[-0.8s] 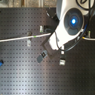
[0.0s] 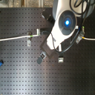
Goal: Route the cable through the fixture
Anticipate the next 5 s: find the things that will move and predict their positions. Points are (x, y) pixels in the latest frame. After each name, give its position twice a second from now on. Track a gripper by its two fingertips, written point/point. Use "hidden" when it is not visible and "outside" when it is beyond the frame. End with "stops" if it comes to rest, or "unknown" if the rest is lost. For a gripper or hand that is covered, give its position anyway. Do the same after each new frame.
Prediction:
robot's right gripper: (59, 35)/(59, 34) (56, 34)/(57, 34) (53, 34)/(53, 33) (51, 33)/(52, 32) (50, 33)/(51, 32) (49, 34)/(49, 33) (49, 33)/(49, 32) (49, 33)/(49, 32) (48, 33)/(48, 32) (47, 35)/(47, 34) (48, 36)/(48, 35)

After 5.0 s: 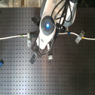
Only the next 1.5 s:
robot's right gripper: (48, 36)/(48, 35) (49, 35)/(50, 34) (51, 33)/(51, 32) (51, 31)/(51, 31)

